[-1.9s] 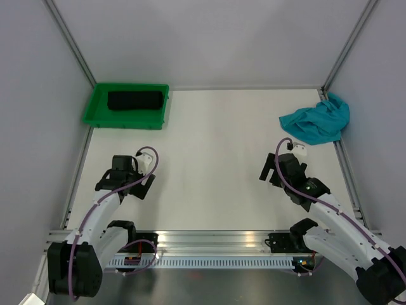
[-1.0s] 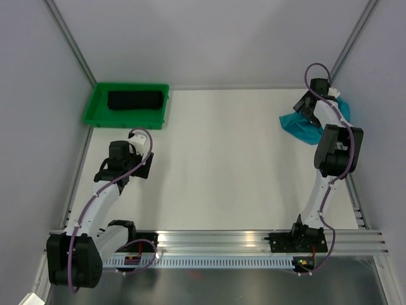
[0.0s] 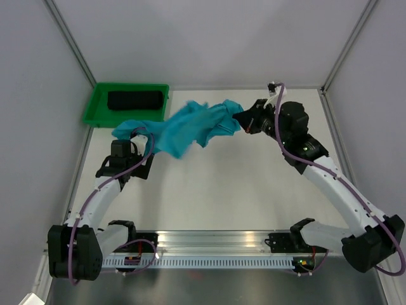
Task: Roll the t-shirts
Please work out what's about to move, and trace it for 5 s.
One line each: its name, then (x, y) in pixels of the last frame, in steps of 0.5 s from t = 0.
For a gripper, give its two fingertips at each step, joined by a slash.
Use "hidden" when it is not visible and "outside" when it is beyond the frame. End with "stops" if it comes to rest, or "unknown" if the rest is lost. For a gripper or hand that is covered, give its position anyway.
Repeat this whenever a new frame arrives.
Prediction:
teal t-shirt: (184, 127) (202, 152) (219, 173) (220, 156) (221, 110) (223, 116) (225, 145) (226, 152) (226, 152) (226, 155) (225, 157)
robot's left gripper: (126, 162)/(146, 169) (128, 164)/(146, 173) (142, 147)/(156, 158) (159, 159)/(159, 159) (162, 97)/(162, 97) (167, 131)/(167, 131) (158, 158)/(164, 169) (175, 137)/(182, 143) (175, 143)/(183, 148) (179, 149)/(181, 151) (178, 153)/(180, 155)
robot's right gripper: (234, 116)/(234, 116) (250, 149)/(261, 151) (248, 172)/(260, 173) (249, 182)/(249, 182) (265, 79)/(265, 79) (276, 131)/(276, 131) (259, 170)/(276, 173) (281, 168)/(286, 170) (280, 167)/(289, 171) (282, 168)/(282, 168) (284, 162)/(284, 162)

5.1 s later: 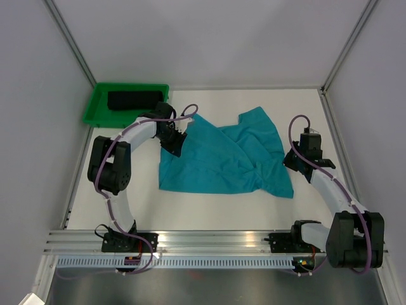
teal t-shirt: (225, 157) (225, 157) (225, 157) (225, 157) (227, 155) (236, 144) (242, 146) (244, 129) (249, 84) (232, 128) (229, 146)
robot's left gripper: (178, 154)/(180, 156) (173, 156)/(178, 159) (175, 158)/(180, 160) (177, 157)/(181, 159) (179, 157)/(179, 157) (174, 121)/(174, 121) (153, 109)/(153, 109) (165, 80)/(165, 80) (161, 68)/(161, 68) (160, 159)/(160, 159) (156, 170)/(156, 170)
robot's right gripper: (284, 161)/(284, 161) (283, 165)/(283, 165) (283, 167)/(283, 167) (284, 167)/(284, 167) (285, 167)/(285, 167) (310, 120)/(310, 120) (350, 117)/(350, 117) (314, 65)/(314, 65) (342, 49)/(342, 49) (291, 172)/(291, 172) (289, 176)/(289, 176)

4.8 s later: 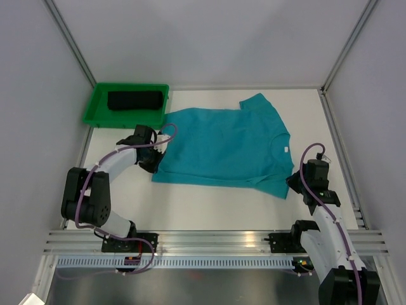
teal t-shirt: (229, 146) (229, 144) (229, 141) (229, 137) (229, 136) (229, 136) (229, 137) (229, 138) (230, 139) (231, 144) (230, 158)
robot's left gripper: (157, 171)/(157, 171) (160, 160)/(160, 160) (162, 153)/(162, 153) (164, 148)/(164, 148) (161, 145)/(167, 148) (158, 151)/(165, 156) (158, 157)/(164, 161) (157, 158)/(164, 163) (155, 162)/(163, 166) (163, 172)/(163, 172) (153, 191)/(156, 193)
robot's right gripper: (287, 178)/(287, 178) (287, 166)/(287, 166) (284, 148)/(284, 148) (281, 136)/(281, 136) (278, 135)/(285, 138) (285, 155)/(294, 159) (289, 170)/(289, 170) (290, 167)/(298, 171) (291, 169)/(295, 171) (298, 169)/(298, 169) (299, 178)/(303, 183)

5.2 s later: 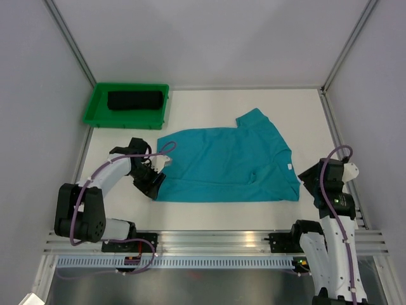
teal t-shirt: (229, 163) (229, 163) (229, 163) (229, 162) (229, 162) (228, 165) (227, 174) (227, 177) stops
robot's left gripper: (149, 192)/(156, 198) (154, 140)/(159, 143) (157, 134)/(163, 138) (159, 139)/(165, 142) (165, 141)/(165, 141) (163, 140)/(163, 140) (159, 154)/(159, 154) (162, 163)/(166, 169) (165, 155)/(170, 160) (166, 164)/(171, 171) (170, 154)/(175, 161)
robot's right gripper: (303, 174)/(312, 184) (289, 121)/(299, 127) (262, 115)/(272, 118) (263, 118)/(269, 119) (265, 122)/(265, 122) (272, 122)/(272, 122) (278, 144)/(278, 144) (276, 158)/(276, 158) stops

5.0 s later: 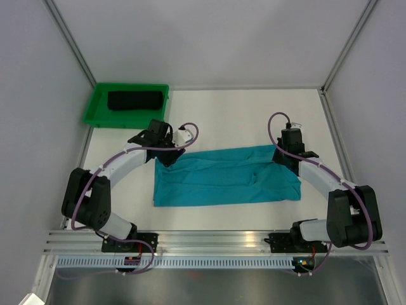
robot's left gripper: (170, 155)/(175, 162) (165, 151)/(169, 154) (169, 160)/(172, 162) (171, 161)/(171, 161) (163, 138)/(163, 138) (163, 135)/(163, 135) (166, 151)/(166, 151) (161, 147)/(166, 151) (163, 160)/(167, 162) (168, 158)/(171, 160) (168, 156)/(168, 156)
robot's right gripper: (276, 157)/(276, 157) (277, 157)/(277, 157) (278, 157)/(278, 157) (278, 158)/(278, 158) (280, 140)/(280, 140) (282, 140)/(282, 140) (280, 152)/(280, 152) (279, 152)/(279, 152) (278, 152)/(278, 152) (279, 152)/(279, 152) (281, 149)/(281, 149)

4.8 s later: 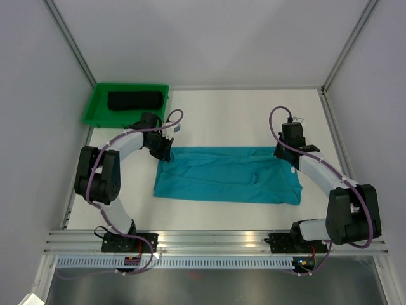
robot's left gripper: (170, 160)/(170, 160) (165, 153)/(165, 153) (164, 164)/(164, 164) (163, 166)/(163, 166) (163, 161)/(163, 161) (164, 148)/(164, 148) (162, 164)/(162, 164) (155, 170)/(158, 171) (164, 156)/(166, 158) (164, 174)/(166, 176) (162, 177)/(163, 178)
robot's right gripper: (279, 152)/(279, 152) (284, 150)/(284, 150) (281, 160)/(289, 163) (279, 165)/(285, 167) (286, 162)/(286, 162) (292, 156)/(292, 156) (288, 176)/(288, 176) (287, 176)/(289, 177) (279, 153)/(279, 153) (248, 156)/(248, 156) (251, 147)/(251, 147)

